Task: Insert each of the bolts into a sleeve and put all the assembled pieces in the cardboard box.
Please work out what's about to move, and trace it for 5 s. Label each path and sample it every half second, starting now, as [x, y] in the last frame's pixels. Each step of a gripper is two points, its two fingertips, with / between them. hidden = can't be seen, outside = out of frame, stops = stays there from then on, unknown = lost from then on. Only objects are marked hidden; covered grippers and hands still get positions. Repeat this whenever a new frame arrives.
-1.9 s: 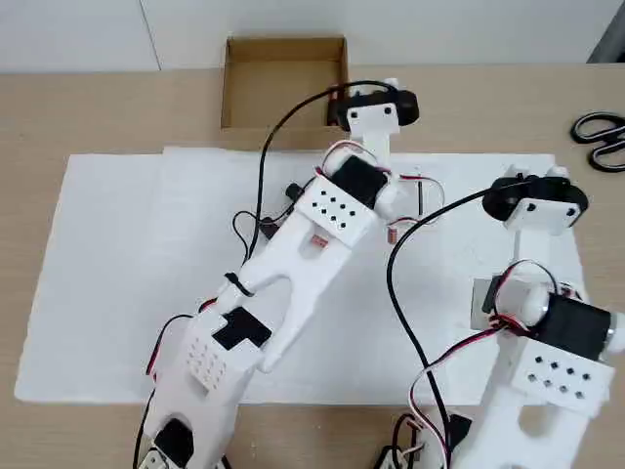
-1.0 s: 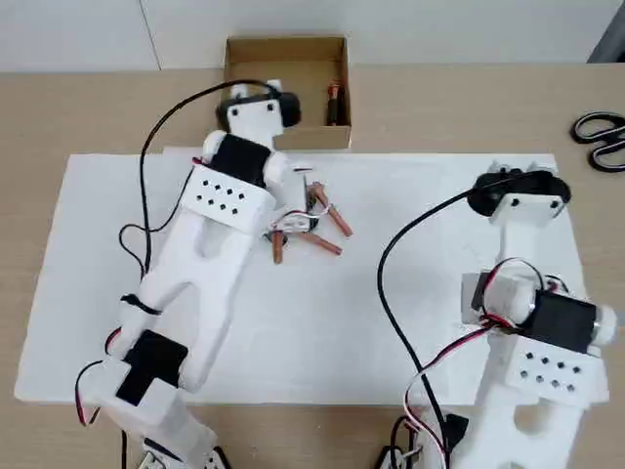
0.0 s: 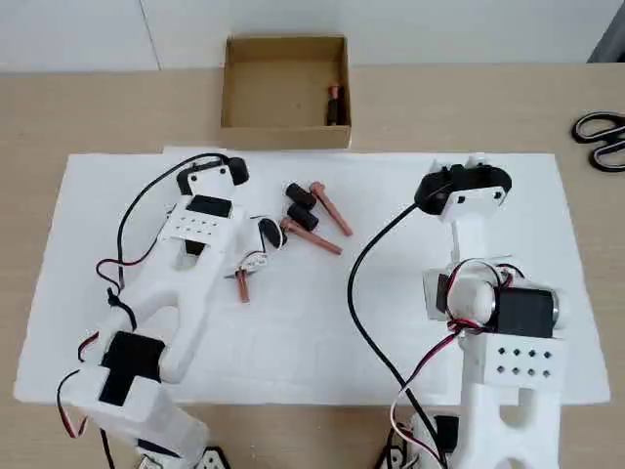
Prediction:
copper bolt: [240, 274] [237, 273] [234, 271] [231, 271] [232, 272] [229, 273] [223, 266] [216, 259] [208, 254] [197, 252] [185, 251]
left gripper: [233, 277]/[247, 273] [227, 267]/[247, 261] [220, 258]/[246, 250] [215, 251]/[246, 241] [215, 263]/[248, 253] [217, 257]/[231, 251] [210, 251]/[224, 245] [203, 244]/[218, 239] [195, 239]/[209, 233] [183, 239]/[197, 232] [170, 238]/[184, 231]
right gripper: [474, 272]/[432, 276] [474, 272]/[432, 276] [474, 272]/[432, 276] [474, 272]/[432, 276] [474, 272]/[432, 276] [474, 272]/[432, 276] [433, 258]/[394, 265] [392, 244]/[357, 255] [354, 232]/[322, 246] [325, 230]/[294, 246] [296, 229]/[267, 246]

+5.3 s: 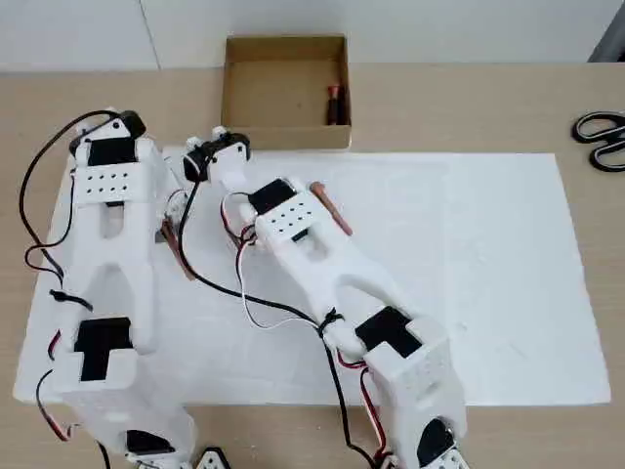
copper bolt: [179, 250] [179, 250] [179, 253] [180, 257] [180, 257] [180, 257] [180, 257] [180, 257] [180, 257] [188, 247] [209, 225]
black sleeve: hidden hidden hidden hidden [265, 248] [272, 254] [279, 265] [282, 269] [283, 268] [286, 267] hidden
black sleeve: hidden [305, 193] hidden hidden hidden hidden hidden hidden hidden hidden [291, 206]
left gripper: [163, 237]/[177, 231] [163, 237]/[177, 231] [164, 241]/[177, 234] [164, 245]/[178, 237] [164, 245]/[178, 237] [164, 245]/[178, 237] [164, 245]/[178, 237] [164, 245]/[178, 237] [164, 245]/[178, 237] [173, 234]/[187, 227] [195, 207]/[209, 202]
right gripper: [278, 228]/[250, 246] [282, 230]/[253, 249] [283, 229]/[254, 247] [282, 228]/[254, 247] [281, 233]/[253, 251] [286, 241]/[259, 259] [292, 255]/[267, 271] [292, 262]/[270, 274] [292, 262]/[273, 274] [299, 249]/[280, 261] [315, 225]/[295, 236]

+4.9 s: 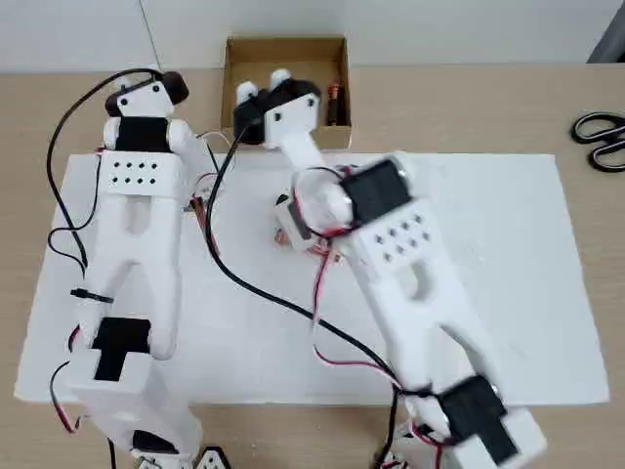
copper bolt: [206, 226] [227, 218] [248, 211] [273, 205] [310, 199] [350, 193] [312, 191] [319, 203] [342, 204] [357, 213] [362, 220]
black sleeve: hidden hidden hidden [414, 246] [389, 251] [365, 260] [365, 260] [365, 260] stops
left gripper: [191, 208]/[206, 203] [215, 200]/[230, 197] [239, 191]/[253, 190] [266, 184]/[281, 185] [304, 177]/[318, 178] [344, 170]/[359, 172] [305, 154]/[324, 157] [310, 176]/[329, 178] [337, 175]/[355, 179] [351, 186]/[369, 191] [356, 196]/[374, 201]
right gripper: [309, 224]/[289, 234] [358, 233]/[336, 242] [408, 241]/[384, 250] [425, 243]/[399, 250] [400, 248]/[376, 255] [376, 256]/[353, 264] [376, 256]/[353, 264] [376, 256]/[352, 264] stops

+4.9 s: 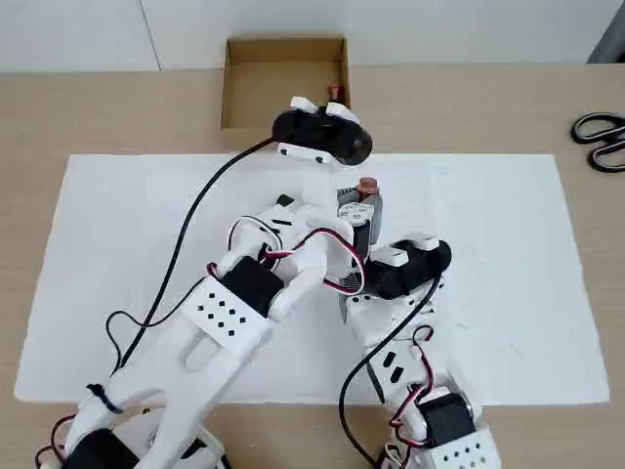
copper bolt: [362, 218] [360, 227] [358, 232] [356, 239] [357, 247] [358, 263] [359, 268] [375, 206] [360, 148] [341, 106] hidden
black sleeve: [360, 262] hidden hidden hidden hidden hidden [361, 266] [375, 203] hidden hidden hidden
left gripper: [357, 193]/[375, 198] [353, 205]/[370, 210] [349, 212]/[368, 217] [347, 220]/[365, 226] [347, 229]/[365, 235] [339, 239]/[372, 245] [244, 194]/[292, 190] [193, 200]/[240, 202] [187, 210]/[233, 213] [188, 214]/[233, 219] [188, 216]/[234, 221]
right gripper: [371, 258]/[348, 266] [371, 258]/[348, 266] [371, 258]/[348, 266] [370, 259]/[346, 266] [371, 259]/[347, 267] [373, 259]/[349, 267] [372, 259]/[349, 267] [386, 198]/[363, 207] [370, 141]/[349, 149] [347, 100]/[329, 107] [334, 102]/[316, 109]

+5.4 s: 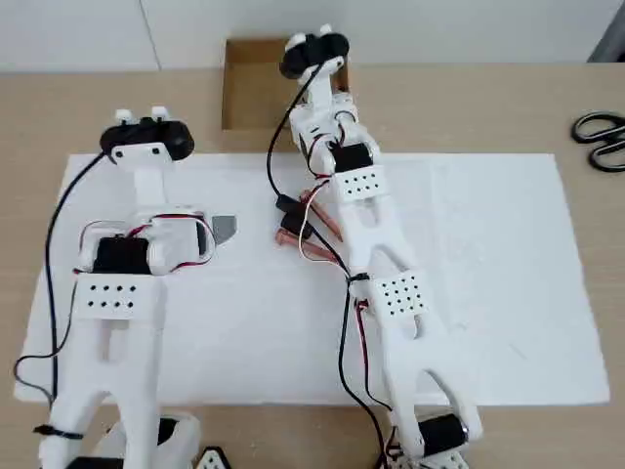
copper bolt: [307, 246] [307, 246] [307, 246] [307, 246] [307, 246] [307, 247] [307, 255] [310, 287] [313, 317] stops
right gripper: [324, 104]/[306, 111] [329, 97]/[300, 107] [316, 131]/[284, 143] [311, 186]/[280, 197] [307, 208]/[278, 224] [304, 222]/[277, 242] [304, 224]/[279, 244] [307, 226]/[286, 243] [310, 227]/[292, 242] [306, 229]/[288, 244] [300, 234]/[282, 249]

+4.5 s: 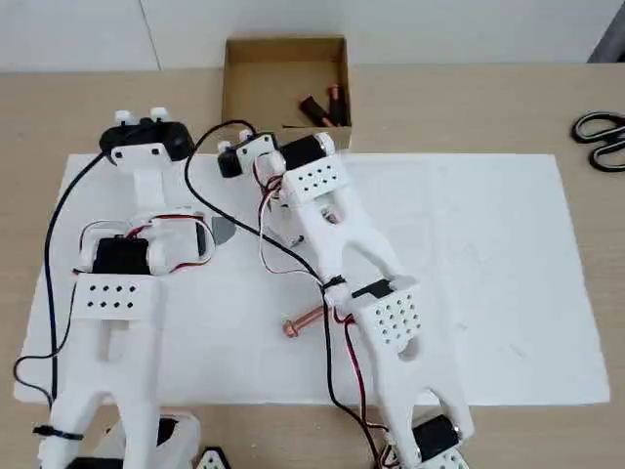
black sleeve: [297, 231] [292, 235] [294, 240] [295, 244] [297, 252] [299, 259] [299, 259] [307, 255] [323, 220] hidden hidden
left gripper: [188, 218]/[234, 224] [188, 218]/[234, 224] [189, 220]/[235, 225] [189, 221]/[235, 227] [189, 222]/[235, 228] [189, 222]/[235, 228] [189, 222]/[235, 228] [189, 222]/[235, 228] [191, 222]/[237, 228] [224, 226]/[268, 236] [299, 270]/[339, 286]
right gripper: [306, 229]/[288, 244] [300, 234]/[282, 249] [302, 237]/[284, 252] [304, 240]/[286, 256] [306, 247]/[289, 262] [308, 255]/[291, 269] [308, 255]/[291, 269] [315, 250]/[297, 262] [333, 215]/[314, 225] [432, 205]/[409, 209] [466, 258]/[443, 260]

